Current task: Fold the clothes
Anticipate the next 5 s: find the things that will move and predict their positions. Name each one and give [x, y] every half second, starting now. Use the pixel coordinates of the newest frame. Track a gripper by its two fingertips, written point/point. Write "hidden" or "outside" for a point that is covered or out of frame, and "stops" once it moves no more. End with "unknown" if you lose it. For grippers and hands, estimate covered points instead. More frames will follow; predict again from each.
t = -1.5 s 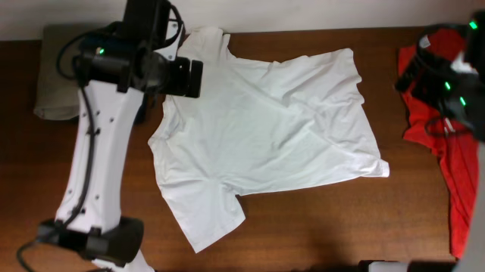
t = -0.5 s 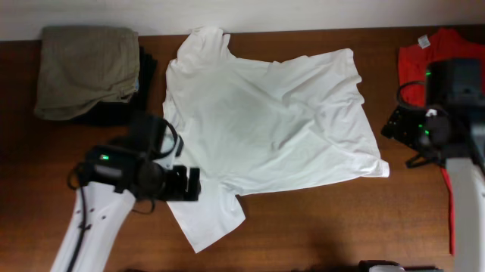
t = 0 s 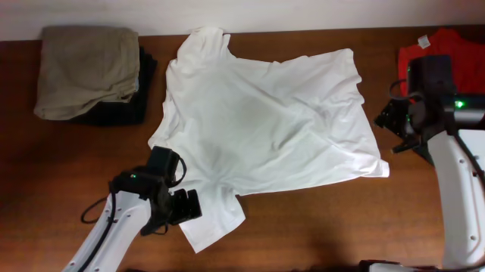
white t-shirt: [256, 128] [256, 128] [256, 128] [256, 128] [256, 128] [256, 128] [256, 138] [260, 147] [266, 149] [264, 132] [267, 131]
robot's left gripper: [160, 225]/[196, 213] [162, 231]/[195, 216] [168, 233]/[200, 217] [174, 231]/[197, 218] [175, 230]/[197, 218] [180, 228]/[193, 221] [184, 241]/[184, 241] [176, 234]/[176, 234] [168, 207]/[168, 207] [168, 162]/[168, 162] [177, 138]/[177, 138]
robot's right gripper: [393, 123]/[430, 150] [394, 128]/[428, 154] [374, 142]/[406, 167] [364, 158]/[385, 176] [376, 164]/[388, 176] [374, 170]/[377, 173] [379, 185]/[379, 185] [408, 188]/[408, 188] [411, 190]/[411, 190] [408, 161]/[408, 161] [397, 153]/[397, 154]

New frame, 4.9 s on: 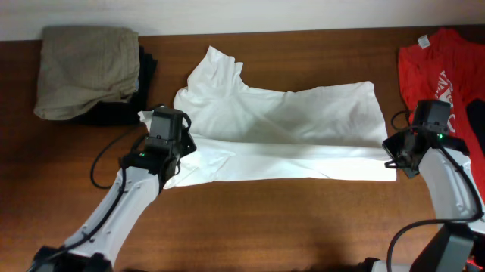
robot's left gripper: [176, 138]/[176, 138] [181, 127]/[183, 126] [159, 140]/[193, 130] [190, 166]/[195, 164] [188, 171]/[191, 170] [171, 179]/[171, 179] [141, 168]/[162, 157] [139, 170]/[165, 156] stops
robot's right gripper: [398, 155]/[398, 155] [392, 147]/[393, 148] [386, 130]/[409, 148] [372, 157]/[376, 160] [367, 164]/[367, 164] [368, 165]/[368, 165] [379, 157]/[392, 166] [365, 150]/[379, 159] [363, 148]/[374, 157] [363, 153]/[377, 162] [371, 151]/[384, 159]

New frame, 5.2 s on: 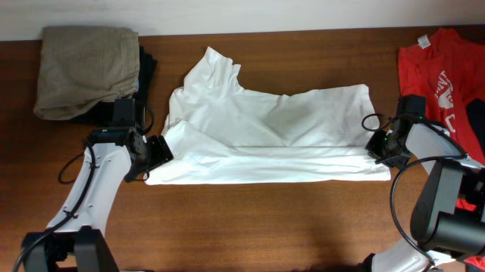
robot's left gripper: [139, 170]/[165, 157] [139, 171]/[165, 157] [139, 171]/[165, 157] [139, 170]/[165, 156] [139, 170]/[165, 156] [139, 169]/[165, 155] [175, 160]/[195, 154] [251, 143]/[251, 143] [257, 155]/[257, 155] [256, 158]/[256, 158] [253, 149]/[253, 149]
robot's right gripper: [373, 155]/[379, 158] [375, 150]/[382, 154] [379, 151]/[379, 151] [383, 136]/[384, 137] [384, 132]/[384, 132] [372, 114]/[393, 128] [374, 109]/[384, 115] [334, 153]/[334, 153] stops

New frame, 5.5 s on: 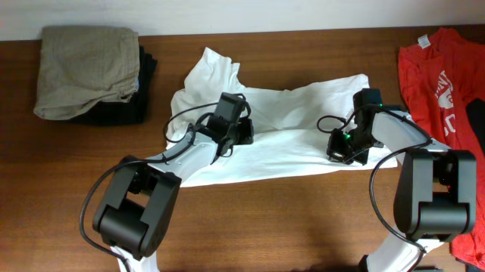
white t-shirt: [264, 130] [264, 130] [263, 130] [256, 131] [246, 132] [237, 134] [224, 139] [218, 143] [218, 143] [219, 143] [222, 145]
robot's left gripper: [241, 128]/[251, 127] [218, 124]/[238, 125] [203, 147]/[218, 148] [188, 162]/[199, 161] [178, 161]/[188, 159] [150, 167]/[160, 163] [136, 179]/[146, 175] [129, 181]/[139, 176] [129, 181]/[139, 176] [129, 181]/[139, 176] [122, 186]/[135, 179]
robot's right gripper: [331, 159]/[331, 159] [331, 159]/[331, 159] [331, 156]/[331, 156] [331, 159]/[331, 159] [340, 165]/[340, 165] [343, 160]/[344, 160] [345, 159]/[345, 160] [346, 168]/[346, 168] [329, 164]/[329, 164] [327, 174]/[327, 174] [346, 182]/[346, 182]

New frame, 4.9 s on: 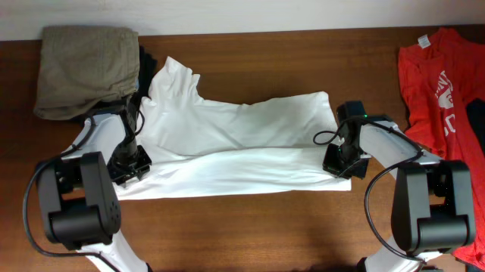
robot's left gripper: [125, 187]/[139, 180] [99, 156]/[128, 138] [171, 63]/[207, 58] [191, 74]/[219, 75] [193, 81]/[216, 82] [193, 80]/[213, 81] [193, 79]/[206, 80] [192, 79]/[203, 79] stops
robot's right gripper: [338, 177]/[338, 177] [349, 155]/[380, 167] [338, 130]/[372, 141] [337, 134]/[371, 144] [336, 134]/[371, 144] [336, 133]/[371, 143] [336, 124]/[370, 134] [320, 93]/[350, 99] [315, 98]/[343, 102] [323, 100]/[341, 103] [333, 103]/[334, 103]

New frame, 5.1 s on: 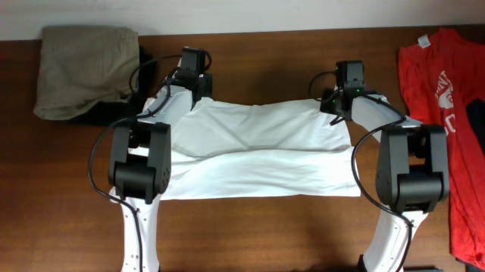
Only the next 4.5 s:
white t-shirt: [230, 147] [233, 149] [235, 152] [235, 159] [235, 167] [235, 170] stops
robot's left gripper: [195, 81]/[199, 81] [187, 73]/[187, 73] [180, 106]/[180, 106] [173, 132]/[173, 132] [165, 152]/[165, 152] [164, 167]/[167, 167] [151, 173]/[179, 176] [150, 144]/[180, 144] [151, 157]/[170, 154] [140, 169]/[157, 165]
robot's right gripper: [335, 103]/[335, 103] [340, 105]/[340, 105] [344, 118]/[344, 118] [348, 127]/[348, 127] [353, 137]/[353, 137] [351, 153]/[352, 154] [342, 155]/[359, 159] [339, 152]/[358, 157] [323, 151]/[340, 155] [324, 166]/[324, 166]

